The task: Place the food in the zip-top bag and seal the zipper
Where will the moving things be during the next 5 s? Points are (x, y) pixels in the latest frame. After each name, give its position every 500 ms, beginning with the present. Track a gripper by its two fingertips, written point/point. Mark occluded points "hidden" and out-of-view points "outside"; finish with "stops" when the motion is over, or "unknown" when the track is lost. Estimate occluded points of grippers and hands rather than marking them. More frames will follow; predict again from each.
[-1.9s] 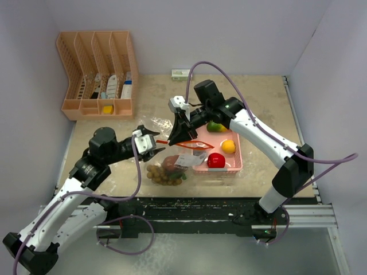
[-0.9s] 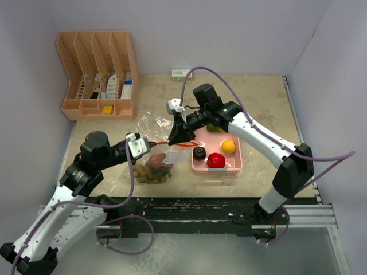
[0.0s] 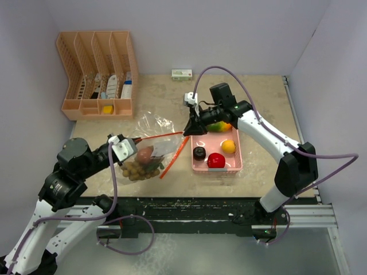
zip-top bag filled with fruit: (149, 157) (148, 146) (112, 133) (79, 146) (79, 150) (79, 155) stops
clear bag with orange zipper: (157, 144) (157, 144) (157, 144) (156, 144) (155, 145) (154, 145) (167, 127) (176, 112) (174, 103) (175, 98) (179, 94)
robot's left gripper: (142, 138)/(142, 138) (133, 122)/(133, 122) (106, 99)/(106, 99) (87, 102)/(114, 103) (98, 113)/(123, 116) (100, 117)/(125, 121) (111, 120)/(134, 127) (136, 127)/(154, 137) (159, 127)/(174, 139) (164, 122)/(176, 130) (175, 121)/(175, 121)
robot's right gripper: (184, 133)/(184, 132) (187, 125)/(195, 108) (184, 120)/(196, 109) (170, 121)/(183, 111) (170, 130)/(183, 123) (172, 132)/(173, 132) (174, 112)/(174, 112) (176, 98)/(176, 98) stops

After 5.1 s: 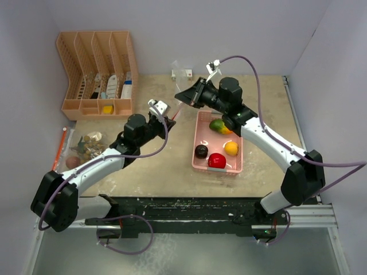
clear bag with orange zipper: (181, 93) (181, 103) (157, 109) (163, 107) (163, 104) (162, 105) (161, 107) (161, 105) (160, 108) (163, 122) (167, 132)
robot's left gripper: (175, 121)/(175, 121) (169, 125)/(169, 125) (166, 120)/(166, 120) (171, 108)/(171, 108) (173, 105)/(173, 105) (171, 110)/(171, 110) (170, 111)/(170, 111) (170, 109)/(170, 109) (170, 111)/(170, 111) (166, 123)/(168, 123) (171, 137)/(171, 137)
robot's right gripper: (175, 96)/(175, 96) (185, 97)/(192, 96) (195, 113)/(204, 107) (173, 125)/(181, 118) (169, 120)/(174, 116) (178, 116)/(178, 116) (168, 130)/(175, 120) (168, 128)/(174, 122) (171, 130)/(171, 130) (179, 131)/(180, 131) (182, 145)/(182, 145)

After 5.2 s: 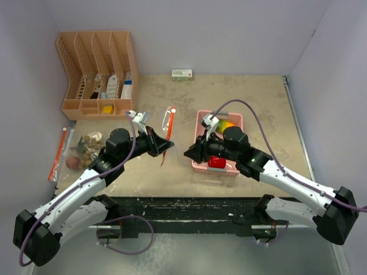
clear bag with orange zipper: (169, 135) (170, 134) (174, 138) (179, 149) (183, 153) (185, 151) (186, 151) (184, 144) (179, 127) (178, 129) (177, 131)
robot's left gripper: (173, 142)/(173, 142) (176, 140)/(176, 140) (175, 140)/(177, 141) (172, 140)/(172, 140) (167, 138)/(172, 142) (174, 146)/(175, 148) (175, 152)/(175, 153) (179, 151)/(179, 151) (169, 146)/(169, 146) (173, 150)/(173, 150) (174, 150)/(174, 150)
robot's right gripper: (184, 153)/(189, 148) (175, 150)/(182, 143) (178, 147)/(178, 147) (183, 145)/(183, 145) (185, 149)/(185, 148) (186, 146)/(186, 146) (187, 147)/(187, 147) (187, 148)/(187, 148) (204, 133)/(214, 131) (177, 128)/(183, 126) (172, 129)/(177, 128)

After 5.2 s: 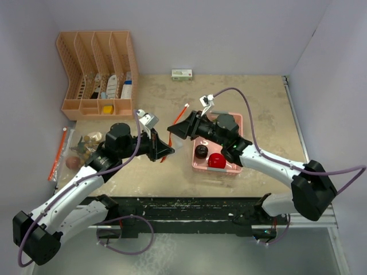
clear bag with orange zipper: (177, 132) (176, 134) (175, 134) (174, 132) (178, 133) (177, 137) (178, 137) (179, 137) (180, 136) (181, 133) (159, 119)
robot's left gripper: (174, 150)/(174, 150) (172, 150)/(173, 151) (166, 138)/(175, 154) (178, 141)/(183, 150) (183, 145)/(183, 145) (180, 146)/(180, 146) (180, 147)/(180, 147) (180, 148)/(180, 148) (177, 149)/(177, 149) (172, 140)/(172, 140) (150, 125)/(150, 125)
robot's right gripper: (168, 128)/(173, 127) (172, 128)/(172, 128) (176, 135)/(176, 135) (175, 132)/(175, 132) (175, 132)/(175, 132) (176, 138)/(179, 133) (177, 139)/(179, 134) (174, 140)/(174, 140) (183, 142)/(183, 142) (192, 138)/(192, 138) (212, 131)/(212, 131)

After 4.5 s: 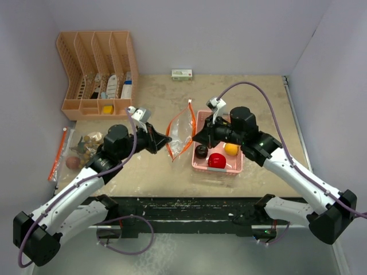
clear bag with orange zipper: (181, 133) (158, 118) (147, 111) (151, 115) (154, 117) (155, 124) (156, 124) (150, 122) (153, 128) (156, 133) (157, 134)
robot's left gripper: (171, 138)/(171, 138) (148, 125)/(148, 125) (147, 120)/(147, 120) (154, 125)/(154, 125) (156, 126)/(156, 126) (157, 126)/(157, 126) (141, 129)/(141, 129) (125, 122)/(125, 122) (138, 140)/(138, 140) (144, 137)/(144, 137) (144, 136)/(144, 136)
robot's right gripper: (193, 137)/(193, 137) (213, 131)/(213, 131) (189, 121)/(194, 119) (159, 121)/(166, 117) (155, 116)/(162, 113) (156, 118)/(162, 116) (177, 125)/(177, 125) (170, 134)/(170, 134) (166, 142)/(176, 139) (193, 145)/(209, 142) (199, 155)/(218, 151)

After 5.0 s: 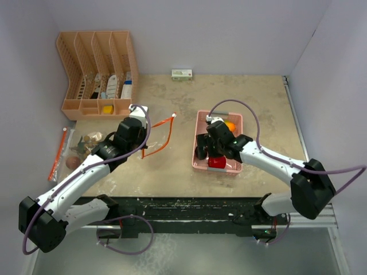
dark purple round fruit: (201, 151) (201, 151) (197, 147) (190, 138) (164, 135) hidden hidden hidden hidden hidden hidden
red apple: (217, 161) (216, 161) (214, 162) (214, 162) (214, 162) (214, 162) (214, 162) (214, 162) (214, 162) (211, 159) (184, 137)
robot's right gripper: (199, 155)/(218, 151) (195, 154)/(212, 150) (197, 153)/(206, 151) (194, 141)/(204, 137) (159, 147)/(166, 141) (148, 131)/(164, 124) (178, 144)/(196, 138) (202, 159)/(222, 158) (207, 164)/(226, 165) (206, 159)/(221, 159) (169, 140)/(182, 135)

